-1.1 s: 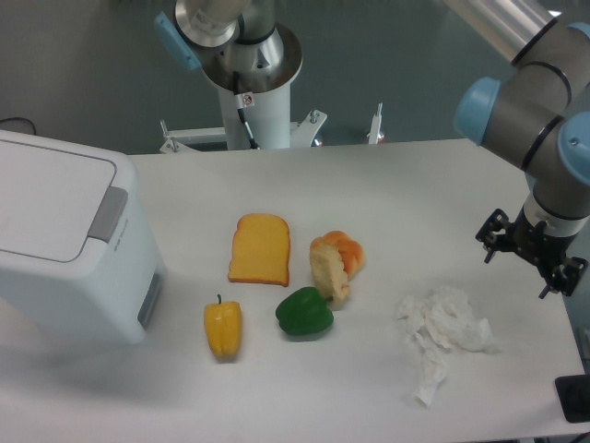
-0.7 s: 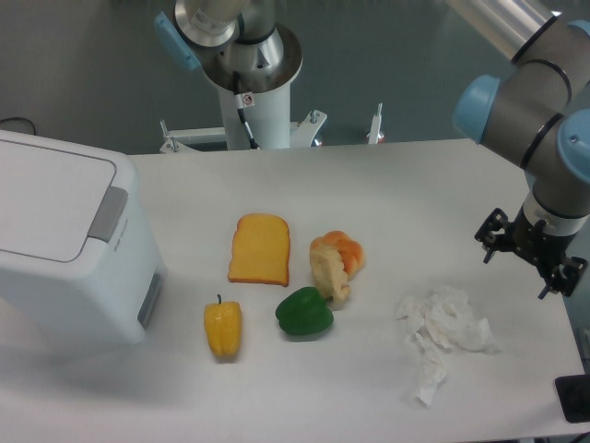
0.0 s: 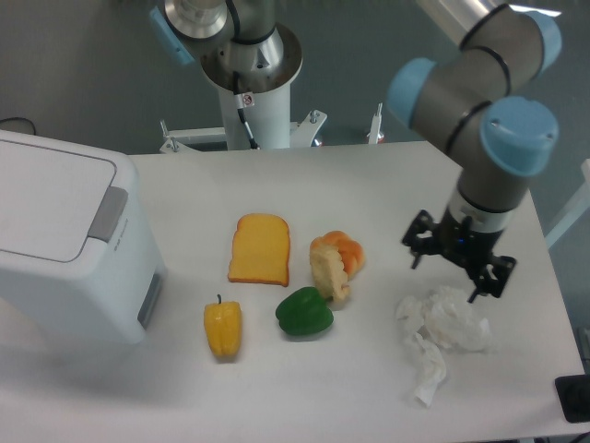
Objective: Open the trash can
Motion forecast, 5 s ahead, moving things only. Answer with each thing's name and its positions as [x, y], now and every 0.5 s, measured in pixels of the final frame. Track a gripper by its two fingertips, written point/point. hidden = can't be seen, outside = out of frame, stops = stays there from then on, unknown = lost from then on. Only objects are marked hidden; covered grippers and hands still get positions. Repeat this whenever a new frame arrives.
gripper: [471, 291]/[419, 261] [380, 294]/[322, 268] [290, 269]/[227, 240] [225, 247]/[160, 223] [195, 243]/[128, 222] [166, 241]/[100, 218] [169, 236]/[103, 213] [172, 235]/[107, 213] [177, 236]/[111, 213] stops

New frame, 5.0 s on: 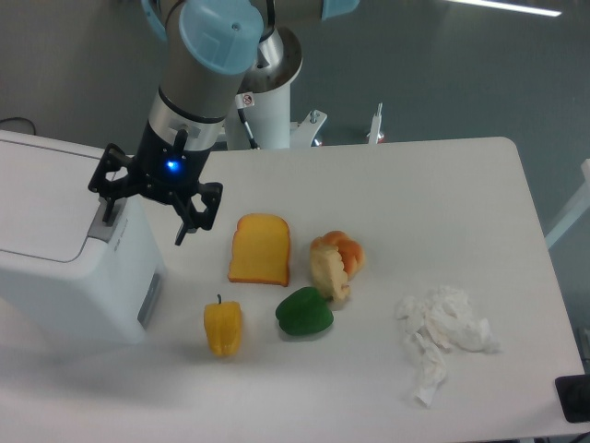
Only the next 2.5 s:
gripper: [177, 237]/[113, 215] [178, 239]/[114, 218] [186, 237]/[121, 217] [274, 241]/[208, 221] [387, 264]/[329, 240] [440, 304]/[393, 270]

